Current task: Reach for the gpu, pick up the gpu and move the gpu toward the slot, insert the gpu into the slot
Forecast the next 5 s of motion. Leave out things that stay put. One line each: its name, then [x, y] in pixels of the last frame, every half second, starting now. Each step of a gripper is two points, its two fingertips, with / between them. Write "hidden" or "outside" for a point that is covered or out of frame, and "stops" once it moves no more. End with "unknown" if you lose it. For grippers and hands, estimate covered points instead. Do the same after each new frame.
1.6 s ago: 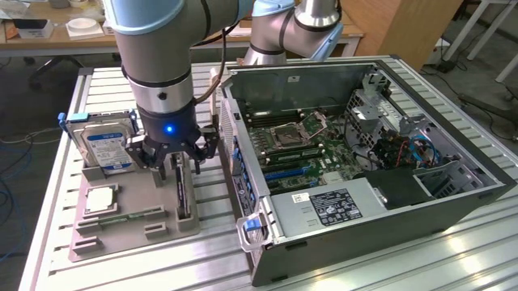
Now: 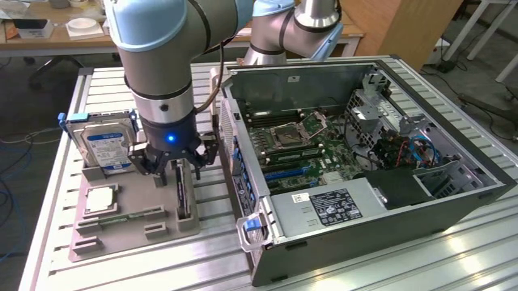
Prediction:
gripper: [197, 178]/[167, 183] [197, 179]/[167, 184] [197, 180]/[167, 185] [195, 180]/[169, 185] [192, 182]/[173, 185] [190, 182]/[175, 185] stops

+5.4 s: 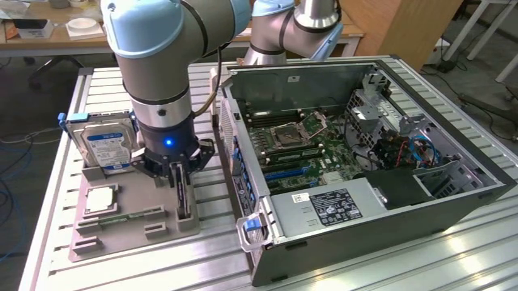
graphics card: [182, 188] [182, 188] [181, 188] [181, 188] [181, 188] [180, 187] [180, 185] [180, 183] [180, 181] [179, 178] [178, 175]
gripper: [188, 183]/[174, 185] [187, 183]/[174, 185] [186, 183]/[176, 185] [185, 183]/[176, 185] [185, 183]/[176, 185] [185, 182]/[175, 184] [184, 180]/[175, 182] [184, 178]/[175, 180] [183, 176]/[174, 177] [183, 173]/[173, 174] [182, 170]/[173, 172]

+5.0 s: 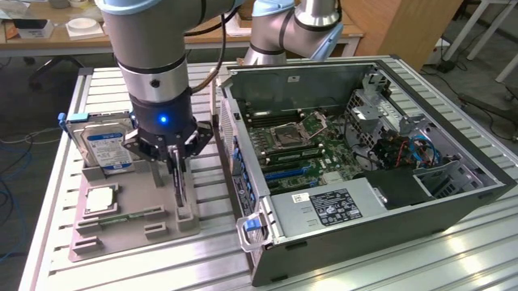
graphics card: [178, 175] [177, 172] [177, 168] [176, 165] [175, 161] [174, 157] [173, 153] [173, 149] [172, 145] [172, 142] [171, 138]
gripper: [182, 170]/[173, 172] [182, 167]/[172, 169] [181, 164]/[172, 165] [181, 161]/[171, 162] [180, 157]/[170, 159] [180, 154]/[170, 156] [179, 151]/[169, 152] [179, 147]/[168, 148] [178, 143]/[167, 144] [177, 139]/[166, 141] [177, 137]/[166, 138]

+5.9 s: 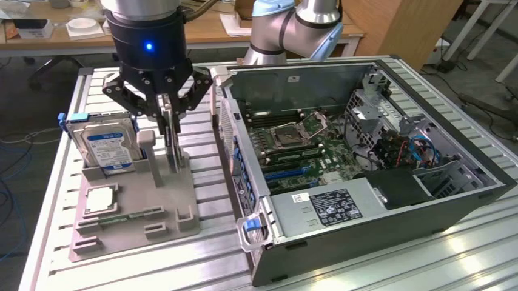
graphics card: [170, 132] [169, 124] [168, 119] [166, 113] [165, 107] [164, 103] [166, 101] [171, 100] [178, 100] [185, 99] [194, 99]
gripper: [176, 131]/[165, 132] [175, 125]/[163, 126] [174, 120]/[162, 121] [174, 115]/[162, 116] [173, 110]/[160, 111] [172, 104]/[159, 105] [172, 103]/[159, 105] [177, 103]/[165, 104] [184, 102]/[171, 104] [190, 102]/[178, 103] [198, 101]/[186, 102]

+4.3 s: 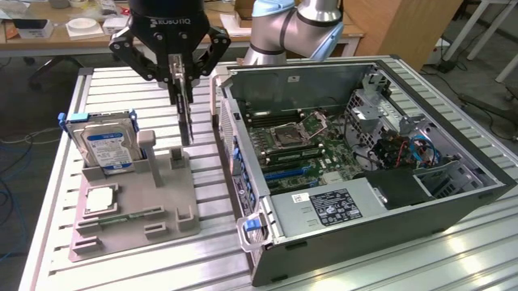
graphics card: [182, 99] [191, 99] [199, 98] [207, 98] [215, 97] [223, 97] [231, 96] [238, 96] [245, 95] [253, 95] [261, 94]
gripper: [188, 102]/[175, 103] [194, 101]/[182, 103] [203, 100]/[192, 102] [210, 100]/[199, 101] [218, 99]/[206, 100] [226, 98]/[214, 99] [233, 97]/[222, 98] [240, 97]/[229, 98] [246, 97]/[235, 98] [252, 96]/[242, 97] [261, 95]/[250, 96]

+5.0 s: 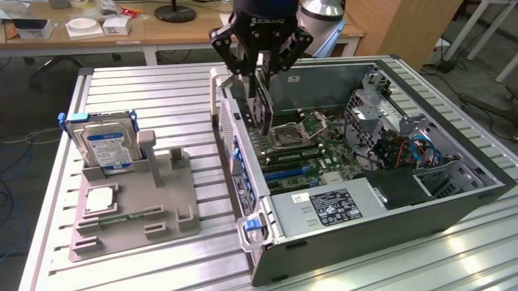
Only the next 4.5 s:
graphics card: [261, 94] [267, 93] [271, 93] [274, 92] [284, 91] [294, 91] [304, 90] [311, 89] [319, 89] [324, 88]
gripper: [261, 95]/[250, 96] [268, 95]/[257, 96] [270, 95]/[259, 95] [274, 94]/[263, 95] [284, 93]/[273, 94] [294, 92]/[284, 93] [303, 91]/[293, 92] [309, 91]/[300, 91] [317, 90]/[308, 91] [325, 89]/[315, 90]

